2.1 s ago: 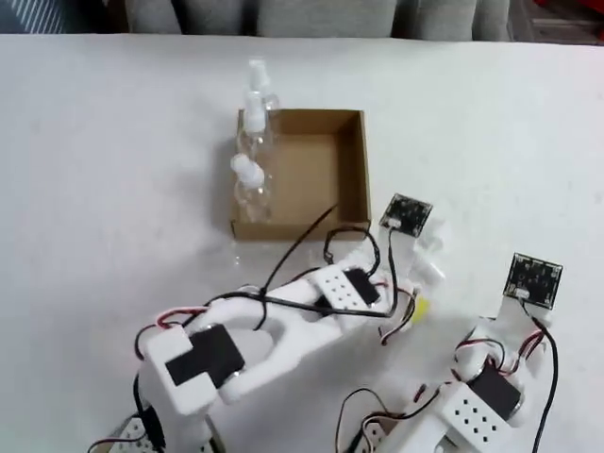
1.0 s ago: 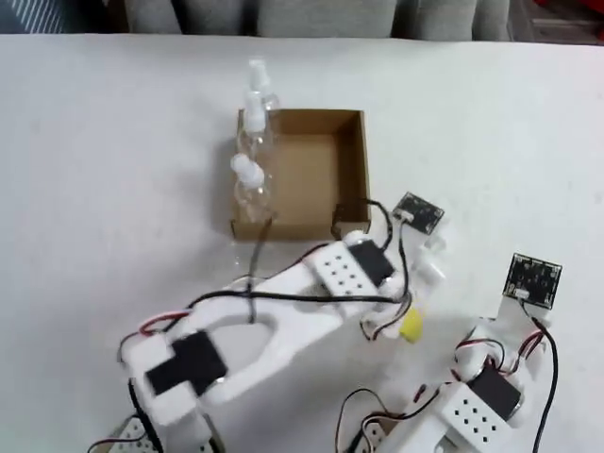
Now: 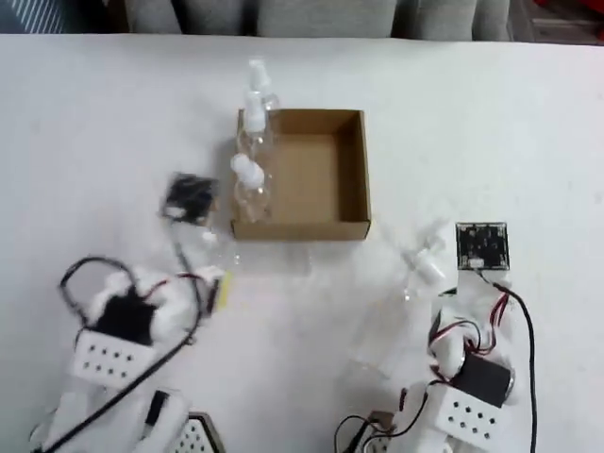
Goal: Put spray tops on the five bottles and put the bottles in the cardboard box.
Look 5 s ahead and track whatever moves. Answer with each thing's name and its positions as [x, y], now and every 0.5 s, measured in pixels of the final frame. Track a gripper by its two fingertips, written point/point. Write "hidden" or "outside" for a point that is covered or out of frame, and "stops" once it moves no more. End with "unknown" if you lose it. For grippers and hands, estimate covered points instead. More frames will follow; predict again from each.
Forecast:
white spray top with tube: [433, 242] [433, 242] [433, 242] [433, 242] [443, 234] [453, 227] [465, 223] [485, 232] [505, 241] [513, 244] [513, 244]
left gripper: [213, 279]/[229, 281] [191, 293]/[203, 296] [187, 295]/[198, 299] stops
right gripper: [450, 302]/[466, 303] [420, 300]/[450, 299] [394, 311]/[432, 307] [370, 326]/[413, 319] [405, 315]/[447, 314] [441, 305]/[480, 310] [476, 299]/[513, 306] [510, 306]/[546, 305] [543, 313]/[579, 304] [551, 317]/[587, 304] [541, 318]/[579, 304]

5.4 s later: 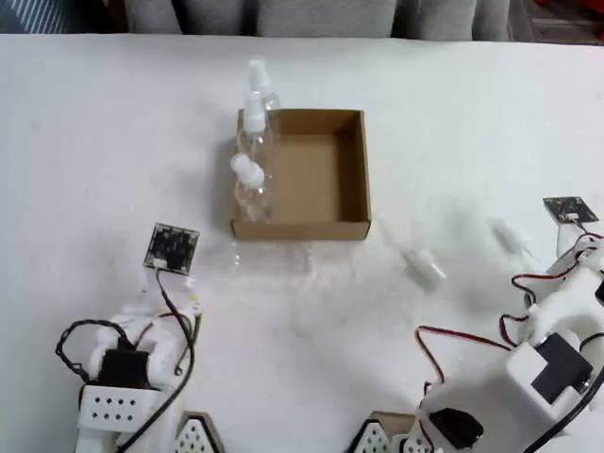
white spray top with tube: [513, 244] [513, 244] hidden hidden hidden hidden hidden hidden hidden [256, 330] [258, 330]
right gripper: [533, 319]/[572, 304] [540, 298]/[580, 291] [507, 247]/[540, 231] [500, 250]/[525, 236] [501, 245]/[522, 233] [524, 153]/[546, 148] [455, 159]/[478, 156] [323, 244]/[345, 235] [263, 307]/[285, 293] [311, 297]/[343, 278] [444, 311]/[475, 285]

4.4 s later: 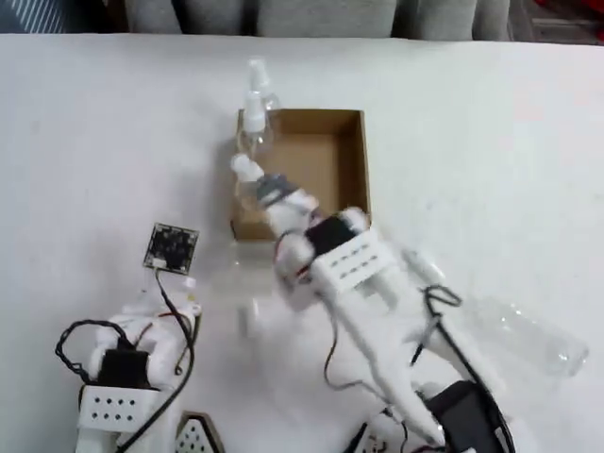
clear plastic bottle: [530, 335] [530, 335] [530, 335] [530, 335] hidden hidden hidden hidden [534, 351] stops
left gripper: [187, 296]/[198, 300] [188, 296]/[199, 300] [188, 296]/[199, 300] [188, 296]/[199, 300] [188, 296]/[199, 300] [188, 296]/[199, 300] [196, 294]/[208, 298] [205, 291]/[218, 296] [215, 288]/[229, 293] [227, 292]/[251, 296] [238, 298]/[270, 302]
right gripper: [284, 294]/[316, 277] [418, 308]/[448, 283] [499, 334]/[528, 298] [515, 352]/[543, 311] [512, 352]/[537, 315] [512, 348]/[536, 316] [512, 342]/[540, 316] [511, 334]/[545, 316] [510, 327]/[549, 315] [508, 325]/[548, 314] [505, 324]/[545, 313]

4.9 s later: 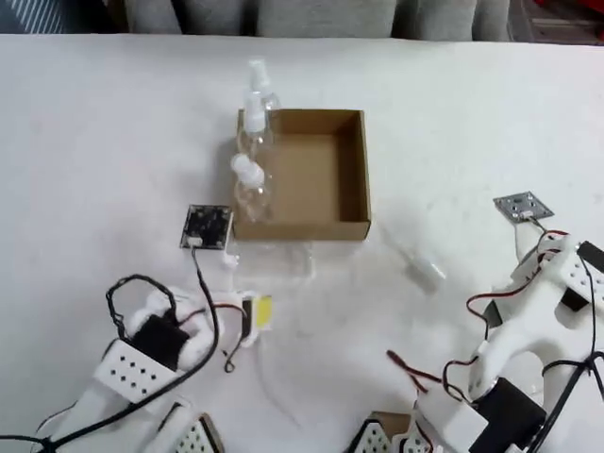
clear plastic bottle: [531, 351] [528, 349] [528, 349] [523, 347] [520, 345] [520, 345] [520, 345] [520, 345] [520, 345] hidden hidden
white spray top with tube: [259, 330] [259, 330] [259, 330] [256, 331] [255, 332] [255, 332] [255, 332] [254, 332] [253, 331] [255, 314] [259, 273]
left gripper: [238, 296]/[271, 299] [239, 306]/[268, 311] [245, 314]/[276, 324] [246, 321]/[279, 334] [245, 320]/[293, 336] [245, 317]/[301, 331] [244, 315]/[299, 323] [245, 314]/[297, 322] [247, 316]/[287, 321] [250, 304]/[283, 309] [252, 269]/[282, 273]
right gripper: [506, 325]/[546, 313] [501, 322]/[542, 310] [501, 322]/[542, 310] [496, 320]/[537, 307] [493, 319]/[533, 306] [493, 319]/[533, 306] [493, 319]/[533, 306] [492, 319]/[533, 306] [492, 319]/[532, 306] [488, 303]/[529, 295] [486, 270]/[528, 270]

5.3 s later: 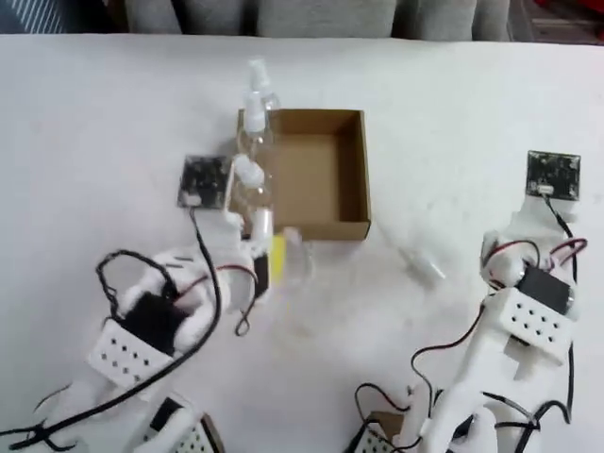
clear plastic bottle: hidden [460, 203] [341, 210] [308, 223] [296, 237] [292, 243] stops
white spray top with tube: [262, 236] [263, 155] [254, 100] [275, 89] [304, 89] [300, 90] [303, 138] [297, 156] [286, 134] [277, 99] [285, 117]
left gripper: [253, 234]/[282, 237] [253, 151]/[286, 156] [238, 89]/[282, 96] [259, 75]/[304, 86] [289, 73]/[332, 89] [287, 76]/[328, 90] [291, 127]/[331, 140] [284, 147]/[323, 158] [271, 125]/[313, 133] [262, 88]/[307, 96] [272, 108]/[313, 117]
right gripper: [490, 243]/[532, 247] [433, 193]/[483, 195] [310, 207]/[361, 191] [277, 222]/[324, 200] [267, 238]/[308, 212] [262, 245]/[302, 217] stops

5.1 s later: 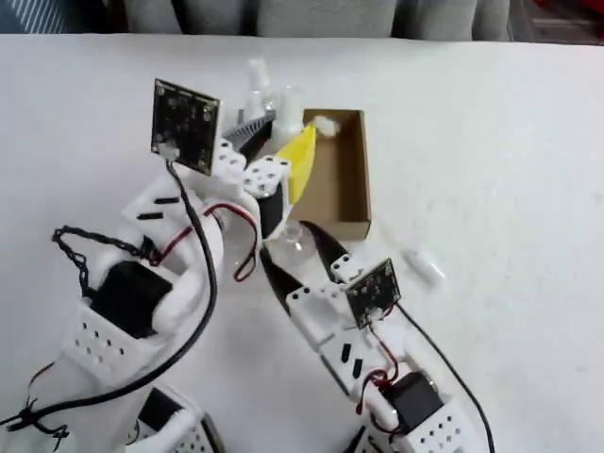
clear plastic bottle: [292, 245] [291, 247] [290, 249] [290, 249] [295, 247] [311, 239] [358, 213] [375, 183] [353, 145] [339, 119] [337, 111]
white spray top with tube: [288, 123] [300, 170] [293, 199] [291, 210] [297, 209] [314, 203] [368, 180] [389, 147] [365, 107] [350, 80] [348, 73]
left gripper: [275, 114]/[314, 125] [287, 165]/[324, 175] [282, 195]/[316, 204] [279, 207]/[312, 216] [270, 213]/[323, 241] [250, 230]/[318, 274] [222, 264]/[288, 302] [195, 273]/[256, 288] [196, 265]/[224, 270] [196, 260]/[205, 260] [196, 260]/[205, 260]
right gripper: [262, 247]/[302, 221] [261, 249]/[302, 223] [261, 250]/[303, 223] [261, 250]/[303, 224] [267, 245]/[310, 221] [283, 233]/[329, 214] [329, 201]/[382, 190] [342, 163]/[405, 156] [325, 127]/[377, 120] [315, 103]/[360, 97] [318, 96]/[359, 93]

